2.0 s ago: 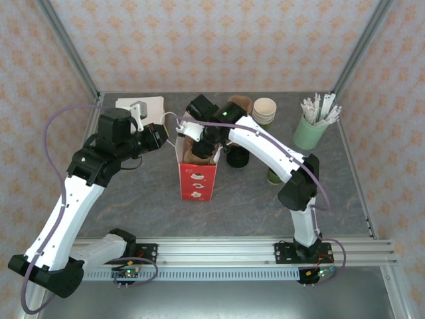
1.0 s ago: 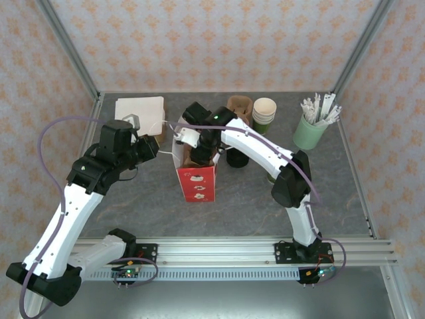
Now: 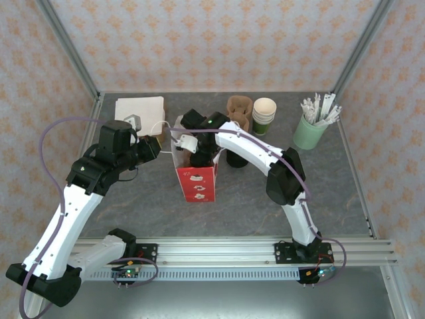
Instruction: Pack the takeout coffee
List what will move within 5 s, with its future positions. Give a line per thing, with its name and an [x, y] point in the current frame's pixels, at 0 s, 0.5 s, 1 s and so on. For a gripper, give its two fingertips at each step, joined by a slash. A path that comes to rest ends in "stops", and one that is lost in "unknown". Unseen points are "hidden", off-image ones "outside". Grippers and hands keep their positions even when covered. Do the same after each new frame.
red and white paper bag: [197, 163] [197, 163] [197, 163] [196, 163] [195, 163] [195, 164] [196, 165] [201, 166] stops
brown pulp cup carrier: [199, 161] [199, 165] [199, 167] [199, 167] [200, 167] [201, 167] [202, 168] [207, 168] stops
robot's left gripper: [155, 144]/[158, 143] [156, 144]/[159, 143] [157, 144]/[159, 143] [157, 144]/[159, 143] [158, 145]/[161, 144] [158, 145]/[161, 144] [158, 145]/[161, 144] [158, 145]/[161, 144] [163, 145]/[166, 144] [166, 142]/[168, 141] [165, 142]/[176, 137]
robot's right gripper: [198, 166]/[201, 160] [200, 171]/[203, 165] [202, 174]/[204, 167] [201, 175]/[205, 167] [197, 171]/[202, 160] [193, 166]/[200, 154] [192, 164]/[199, 149] [192, 157]/[200, 141] [189, 152]/[198, 137] [187, 130]/[200, 115] [209, 97]/[231, 87]

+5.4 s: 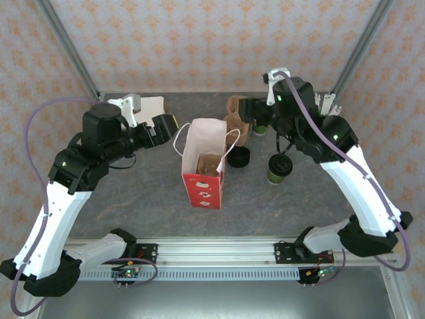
robot's left gripper: [152, 128]/[175, 121] [153, 109]/[180, 106] [172, 110]/[195, 112] [183, 121]/[203, 123] [191, 122]/[196, 122] [186, 120]/[187, 120] [179, 131]/[184, 132] [162, 120]/[188, 121] [136, 125]/[164, 122] [137, 132]/[165, 129] [138, 132]/[165, 129]
robot's right gripper: [244, 101]/[270, 98] [270, 136]/[294, 138] [276, 141]/[300, 144] [277, 141]/[301, 144] [279, 143]/[303, 146] [277, 148]/[303, 151] [278, 160]/[305, 167] [271, 162]/[296, 169] [269, 159]/[294, 165] [269, 161]/[294, 166] [268, 162]/[293, 167]

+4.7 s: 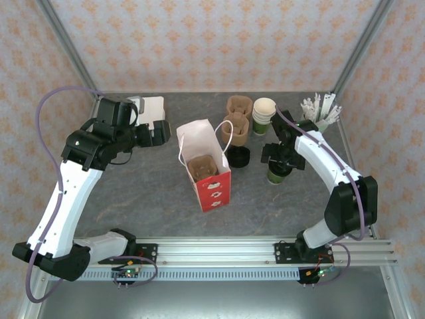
green coffee cup with black lid: [279, 169] [279, 169] [279, 169] [279, 169] [279, 169] [280, 165] [276, 147] [269, 132] [256, 122] [224, 129] [213, 141]
robot's left gripper: [137, 132]/[165, 129] [138, 132]/[165, 129] [138, 132]/[165, 129] [138, 132]/[165, 130] [138, 132]/[166, 130] [138, 132]/[166, 130] [142, 133]/[169, 130] [144, 133]/[171, 130] stops
robot's right gripper: [268, 162]/[293, 166] [268, 163]/[293, 167] [268, 165]/[292, 169] [268, 166]/[291, 170] [269, 167]/[290, 170] [271, 163]/[293, 166] [272, 146]/[294, 150] [265, 127]/[287, 130] [254, 125]/[274, 124] [220, 132]/[240, 128] [207, 146]/[228, 140]

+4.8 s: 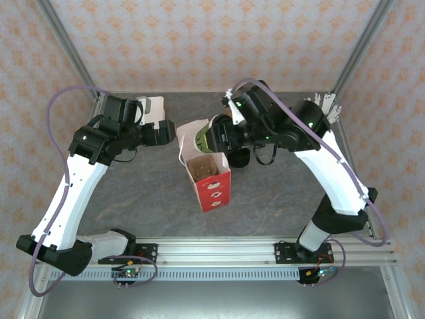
red and white paper bag: [206, 165] [206, 165] [206, 165] [207, 166] [210, 166] [212, 166] stops
green coffee cup with black lid: [213, 136] [212, 148] [209, 153] [208, 157] [210, 162] [214, 169] [216, 170] hidden hidden hidden hidden
robot's left gripper: [145, 133]/[171, 130] [151, 132]/[177, 128] [174, 129]/[191, 128] [183, 129]/[187, 129] [187, 130]/[189, 130] stops
robot's right gripper: [211, 140]/[232, 134] [206, 151]/[227, 145] [200, 156]/[221, 149] [200, 155]/[221, 148] [200, 161]/[220, 153] [207, 172]/[226, 163] [212, 176]/[231, 167] [214, 177]/[232, 169] [214, 179]/[232, 171] stops

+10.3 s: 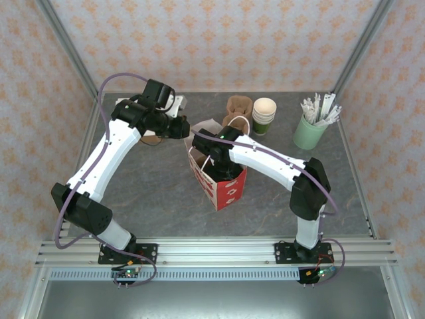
robot's right gripper: [216, 185]/[232, 178] [218, 184]/[235, 177] [218, 183]/[234, 177] [217, 183]/[233, 176] [217, 184]/[233, 177] [217, 185]/[233, 178] [218, 186]/[234, 179] [219, 188]/[234, 181] stops

